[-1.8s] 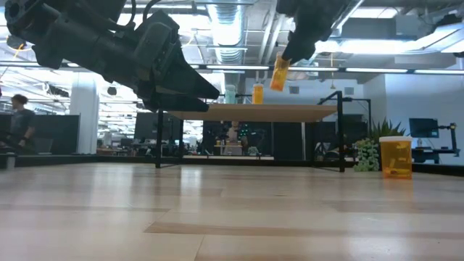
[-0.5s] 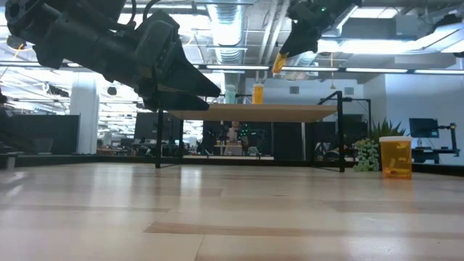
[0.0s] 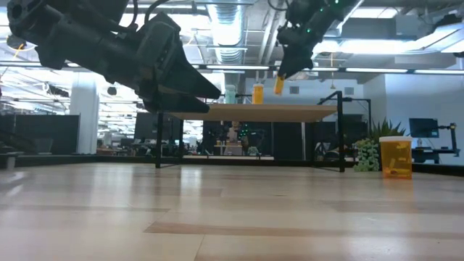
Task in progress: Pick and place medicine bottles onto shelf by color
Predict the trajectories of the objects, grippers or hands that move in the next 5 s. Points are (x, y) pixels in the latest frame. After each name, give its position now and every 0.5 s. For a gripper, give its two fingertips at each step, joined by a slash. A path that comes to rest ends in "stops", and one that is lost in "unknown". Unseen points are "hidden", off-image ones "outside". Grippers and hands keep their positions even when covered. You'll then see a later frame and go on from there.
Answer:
small orange pill bottle: (280, 83) (278, 98) stops
robot's right gripper: (277, 76)/(280, 80) (274, 92)/(278, 96) (274, 93)/(278, 97) (273, 92)/(278, 97) (275, 92)/(281, 98) (284, 64)/(289, 71) (339, 28)/(337, 40) (395, 72)/(388, 83) (400, 116)/(397, 122) (388, 124)/(387, 130) (394, 144)/(392, 149)

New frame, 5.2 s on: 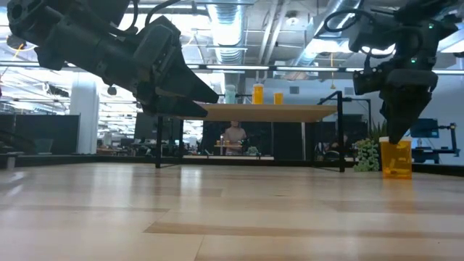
large orange pill bottle: (396, 157) (395, 157) (378, 131) (335, 68) (306, 71) (301, 84) (303, 97) stops
robot's right gripper: (392, 144)/(391, 148) (392, 144)/(390, 147) (376, 121)/(375, 127) (332, 42)/(332, 57) (302, 57)/(306, 67) (295, 73)/(301, 80) (296, 90)/(303, 95) stops

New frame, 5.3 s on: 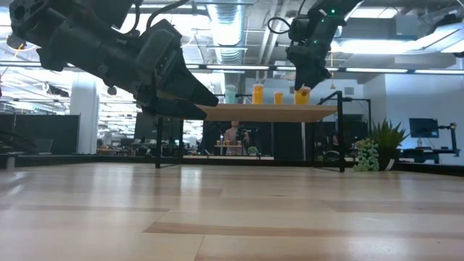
robot's right gripper: (295, 91)/(302, 96) (294, 90)/(302, 96) (291, 101)/(299, 107) (293, 101)/(301, 106) (293, 101)/(301, 106) (292, 101)/(300, 106) (290, 100)/(298, 105) (290, 100)/(298, 105) (288, 99)/(299, 106) (296, 99)/(307, 107) (297, 68)/(308, 79)

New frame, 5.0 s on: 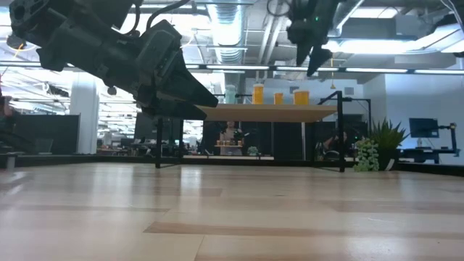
robot's left gripper: (206, 117)/(216, 105) (206, 117)/(216, 105) (212, 99)/(221, 84) (214, 93)/(222, 78) (214, 93)/(222, 77) (214, 93)/(221, 77) (214, 94)/(222, 78) (214, 94)/(222, 78) (218, 95)/(223, 79) (218, 97)/(221, 82) (218, 98)/(221, 83)
robot's right gripper: (297, 68)/(308, 79) (311, 7)/(316, 30) outside/(356, 7) outside/(373, 23) outside/(407, 41) (457, 10)/(437, 43) outside outside outside outside outside

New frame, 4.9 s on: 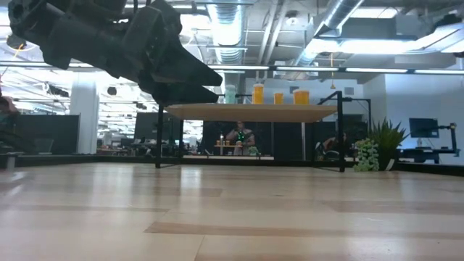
large orange pill bottle: hidden hidden hidden hidden (336, 67) (312, 58) (310, 74) (312, 93) (310, 94) stops
robot's right gripper: outside outside outside outside (369, 66)/(363, 84) (313, 49)/(315, 62) (308, 73)/(315, 82) (308, 89)/(315, 95) stops

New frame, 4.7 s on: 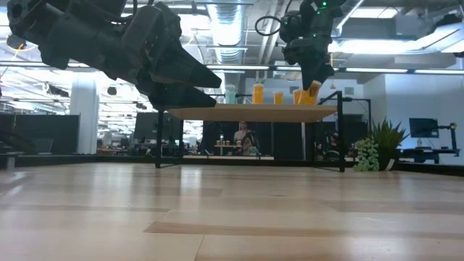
robot's left gripper: (216, 103)/(219, 85) (216, 103)/(219, 85) (216, 103)/(219, 85) (213, 107)/(217, 91) (214, 94)/(219, 76) (181, 9)/outside (163, 4)/outside outside outside outside outside
robot's right gripper: (305, 91)/(312, 96) (305, 90)/(312, 97) (313, 80)/(319, 88) (318, 41)/(324, 52) outside/(322, 1) outside outside outside outside/(287, 12) outside outside

